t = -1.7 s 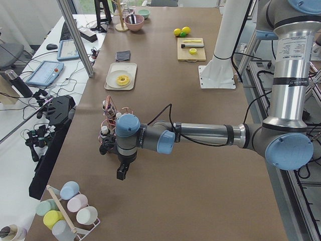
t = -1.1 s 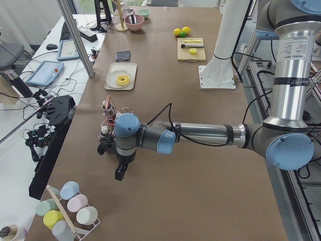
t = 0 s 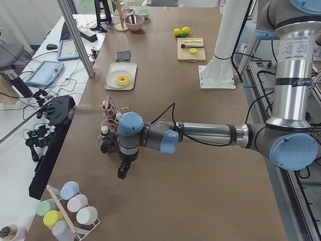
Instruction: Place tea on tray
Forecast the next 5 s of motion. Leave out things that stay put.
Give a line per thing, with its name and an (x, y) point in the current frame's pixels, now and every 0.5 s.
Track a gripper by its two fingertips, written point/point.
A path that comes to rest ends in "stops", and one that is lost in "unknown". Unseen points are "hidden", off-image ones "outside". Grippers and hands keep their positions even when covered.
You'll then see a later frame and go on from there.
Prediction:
robot's left gripper: (124, 176)/(131, 159) (124, 176)/(132, 159) (125, 175)/(133, 158) (132, 166)/(139, 149) (140, 141)/(144, 125) (141, 123)/(144, 110) (125, 115)/(129, 103) (120, 116)/(124, 104) (117, 121)/(121, 109) (118, 121)/(121, 112) (119, 119)/(121, 115)

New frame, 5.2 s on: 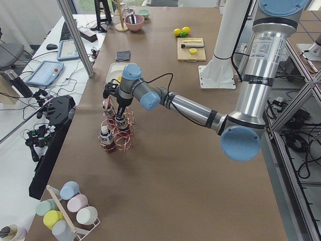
tea bottle with white cap: (123, 124) (121, 121) (122, 114) (124, 107) (140, 99) (147, 85) (154, 72) (158, 65) (161, 66) (162, 68) (162, 68)
robot's left gripper: (119, 117)/(121, 113) (116, 113)/(118, 108) (113, 103)/(115, 98) (120, 97)/(122, 92) (137, 90)/(137, 85) (147, 75)/(147, 71) (155, 60)/(154, 57) (158, 55)/(157, 52) (162, 56)/(161, 54) (163, 58)/(162, 56) (163, 59)/(163, 56)

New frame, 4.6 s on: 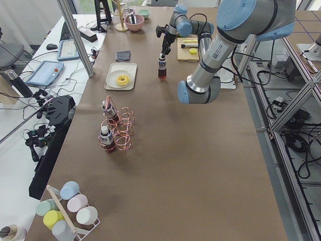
robot's left gripper: (163, 58)/(162, 56) (163, 59)/(163, 56) (163, 60)/(162, 57) (163, 58)/(162, 50) (157, 62)/(157, 53) (149, 69)/(151, 60) (140, 84)/(144, 76) (136, 110)/(142, 101) (129, 138)/(138, 128) (129, 152)/(139, 139) (130, 159)/(140, 145)
robot's right gripper: (155, 2)/outside (155, 1)/outside (155, 2)/outside (155, 1)/outside (154, 1)/outside (152, 1)/outside (150, 1)/outside (148, 2)/outside (146, 11)/(146, 7) (150, 27)/(150, 22) (160, 40)/(160, 34)

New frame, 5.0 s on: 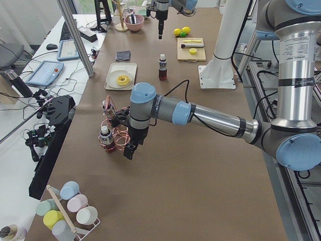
robot's left gripper: (130, 158)/(140, 145) (129, 161)/(140, 148) (128, 161)/(138, 147) (127, 161)/(137, 148) (125, 161)/(136, 148) (124, 160)/(135, 147) (123, 160)/(134, 146) (123, 159)/(134, 146) (123, 160)/(134, 146) stops
robot's right gripper: (159, 39)/(160, 33) (165, 49)/(165, 42) (162, 55)/(162, 49) (159, 59)/(160, 52) (159, 60)/(160, 53) (159, 59)/(160, 55) (160, 57)/(160, 57) (159, 57)/(159, 56) (158, 58)/(159, 53) stops

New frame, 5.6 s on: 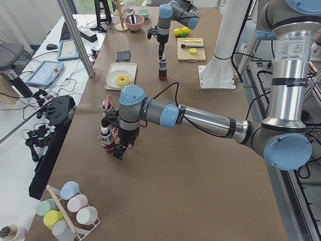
tea bottle with white cap: (162, 69) (163, 69) (158, 64) (151, 60) (141, 58) (130, 55) (126, 56) (126, 57) stops
robot's right gripper: (160, 59)/(161, 55) (161, 59)/(161, 56) (157, 53)/(157, 50) (148, 48)/(148, 46) (132, 45)/(133, 42) (122, 44)/(123, 41) (122, 46)/(122, 44) (120, 48)/(121, 46) (119, 48)/(120, 46) (119, 49)/(121, 44) (121, 43)/(123, 37)

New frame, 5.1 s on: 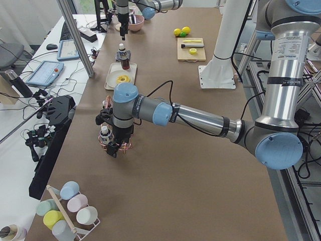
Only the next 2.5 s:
robot's left gripper: (114, 156)/(126, 143) (115, 156)/(127, 143) (118, 157)/(129, 143) (120, 161)/(130, 147) (121, 169)/(131, 154) (130, 180)/(138, 163)
robot's right gripper: (124, 41)/(126, 34) (142, 33)/(143, 27) (149, 20)/(148, 14) (153, 7)/(151, 2) (157, 4)/outside (158, 3)/outside

